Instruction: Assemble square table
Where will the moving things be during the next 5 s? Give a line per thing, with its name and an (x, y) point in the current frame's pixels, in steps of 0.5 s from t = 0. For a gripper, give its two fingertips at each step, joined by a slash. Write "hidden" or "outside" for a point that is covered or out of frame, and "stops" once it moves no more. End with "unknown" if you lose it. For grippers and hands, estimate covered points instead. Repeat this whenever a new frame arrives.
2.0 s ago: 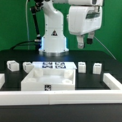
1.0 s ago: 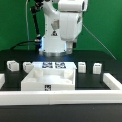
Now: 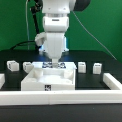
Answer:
white square tabletop: (51, 79) (51, 79) (51, 79) (51, 79) (51, 79) (51, 79) (51, 79) (52, 80) (59, 81) (76, 82) (85, 82)
gripper: (55, 68)/(55, 62) (54, 70)/(55, 64) (56, 73)/(56, 68) (57, 77)/(58, 71) (59, 77)/(60, 73) (59, 75)/(59, 74) (59, 75)/(59, 74) (59, 75)/(59, 75) (62, 76)/(62, 76) (77, 76)/(77, 76) (87, 76)/(86, 75)

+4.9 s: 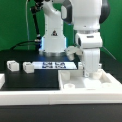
gripper: (86, 76)/(86, 75) (87, 77)/(86, 74) (86, 76)/(84, 70) (84, 64)/(84, 60) (83, 65)/(84, 60) (82, 65)/(93, 61) (81, 65)/(96, 62) (83, 64)/(100, 63) (87, 63)/(104, 63) (87, 63)/(104, 63) (88, 64)/(105, 63)

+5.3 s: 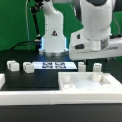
white table leg: (97, 68) (97, 68) (97, 68) (97, 68) (98, 68) (99, 68) (99, 63) (99, 58) (96, 53) (96, 51) (97, 51)
gripper: (88, 64)/(105, 63) (89, 65)/(106, 63) (90, 67)/(106, 65) (90, 68)/(106, 67) (92, 69)/(107, 68) (96, 69)/(103, 68) (95, 64)/(103, 63) (94, 58)/(102, 56) (91, 53)/(99, 51) (91, 53)/(99, 51) (93, 48)/(102, 47)

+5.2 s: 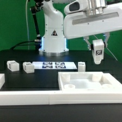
white table leg: (98, 51) (97, 54) (96, 56) (96, 59) (97, 64) (105, 66) (107, 68) (108, 70) (108, 73) (108, 75) (108, 75)
gripper: (93, 49)/(102, 48) (93, 50)/(102, 48) (92, 55)/(101, 54) (91, 54)/(100, 53) (93, 60)/(102, 60) (98, 62)/(107, 61) (104, 64)/(113, 63) (103, 66)/(112, 65) (103, 70)/(111, 69) (102, 70)/(111, 70) (97, 72)/(116, 70)

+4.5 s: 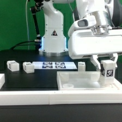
gripper: (102, 70)/(111, 70) (97, 72)/(116, 70) (97, 64)/(117, 62) (97, 64)/(117, 62) (96, 70)/(115, 65) (96, 70)/(115, 64) (96, 69)/(115, 65) (97, 68)/(116, 64) (102, 69)/(113, 66) (103, 68)/(112, 66) (103, 68)/(113, 67)

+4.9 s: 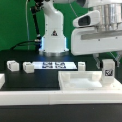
gripper: (103, 68)/(113, 67) (103, 67)/(113, 68) (105, 67)/(113, 69) (106, 67)/(113, 69) (101, 67)/(120, 69) (99, 68)/outside (98, 69)/(120, 66) (103, 69)/(115, 67) (104, 69)/(113, 67) (103, 68)/(113, 68) (106, 67)/(115, 69)

